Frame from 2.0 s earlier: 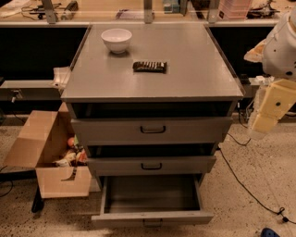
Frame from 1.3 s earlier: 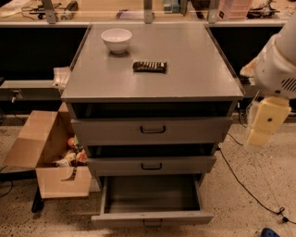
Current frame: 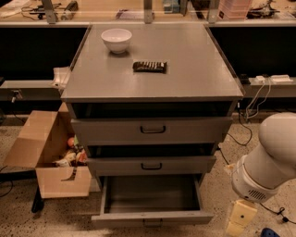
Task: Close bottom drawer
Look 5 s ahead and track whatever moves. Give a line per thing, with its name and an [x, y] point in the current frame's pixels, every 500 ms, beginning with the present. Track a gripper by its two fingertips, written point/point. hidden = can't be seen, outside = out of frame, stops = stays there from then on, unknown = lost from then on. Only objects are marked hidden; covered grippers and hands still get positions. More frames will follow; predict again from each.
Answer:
robot gripper with yellow fingers: [224, 168]/[230, 235] [216, 176]/[219, 235] [201, 193]/[198, 235] [187, 208]/[184, 235] [178, 224]/[179, 235] [173, 235]/[178, 235] [175, 235]/[179, 235] [173, 234]/[179, 235] [173, 229]/[178, 234] [174, 224]/[178, 229] [174, 222]/[178, 227]

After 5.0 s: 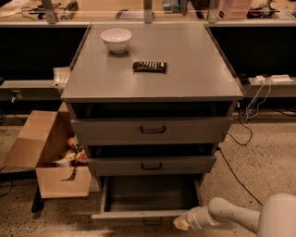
gray drawer with black handle: [152, 200] [152, 199] [152, 198] [152, 197] [152, 196] [152, 195] stops
robot gripper with yellow fingers: [174, 222]/[178, 227] [174, 221]/[178, 227] [173, 219]/[177, 225] [174, 217]/[178, 224] [174, 216]/[178, 222] [174, 213]/[177, 219] [174, 212]/[178, 218] [174, 219]/[178, 225] [173, 224]/[178, 230] [173, 222]/[177, 228] [171, 217]/[175, 222]

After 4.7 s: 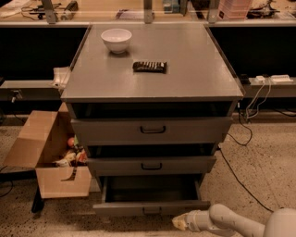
gray drawer with black handle: [151, 193] [151, 193] [151, 193] [151, 192] [151, 190] [151, 188] [151, 187] [151, 186] [151, 185] stops
robot gripper with yellow fingers: [172, 221]/[176, 227] [170, 215]/[174, 220] [169, 211]/[173, 216] [169, 208]/[172, 214] [169, 206]/[172, 211] [169, 203]/[172, 208] [169, 200]/[173, 206] [170, 198]/[173, 203] [169, 196]/[173, 201] [167, 194]/[171, 199] [167, 193]/[171, 198]

